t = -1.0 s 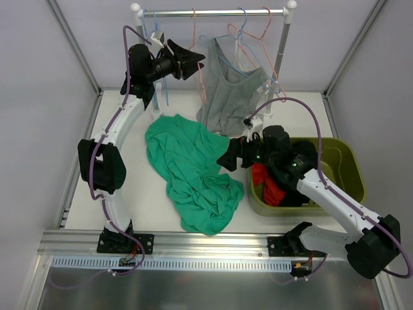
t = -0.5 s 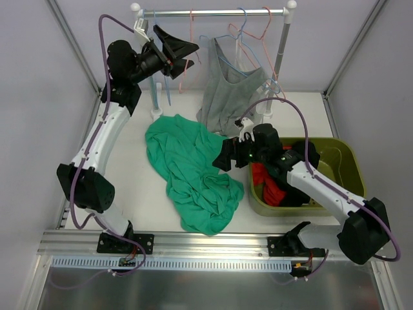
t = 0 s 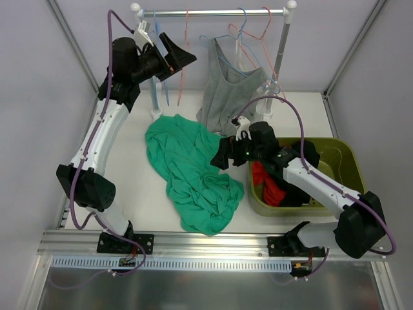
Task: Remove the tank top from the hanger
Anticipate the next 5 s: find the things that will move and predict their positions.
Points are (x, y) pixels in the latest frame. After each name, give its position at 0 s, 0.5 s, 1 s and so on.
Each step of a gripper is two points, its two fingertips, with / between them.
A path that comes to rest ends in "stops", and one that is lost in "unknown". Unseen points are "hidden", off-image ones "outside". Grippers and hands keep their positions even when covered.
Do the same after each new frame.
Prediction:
green tank top: (195, 174) (195, 174) (195, 174) (200, 183) (223, 121) (307, 136) (327, 154) (305, 167) (292, 176) (294, 176) (296, 174)
pink wire hanger: (184, 59) (191, 57) stops
robot's left gripper: (182, 67)/(195, 57) (174, 61)/(195, 59) (121, 113)/(145, 116) (115, 167)/(138, 169) (113, 170)/(137, 172) (113, 170)/(137, 171) (114, 170)/(138, 171) (113, 170)/(137, 172) (113, 170)/(137, 172) (105, 169)/(129, 161) (99, 163)/(123, 154)
robot's right gripper: (211, 162)/(226, 156) (201, 165)/(216, 155) (186, 175)/(201, 163) (197, 177)/(197, 177) (227, 100)/(227, 100) (360, 89)/(360, 89) (351, 109)/(351, 109) (328, 129)/(328, 129) (286, 162)/(286, 162) (282, 144)/(302, 154) (309, 151)/(339, 157)

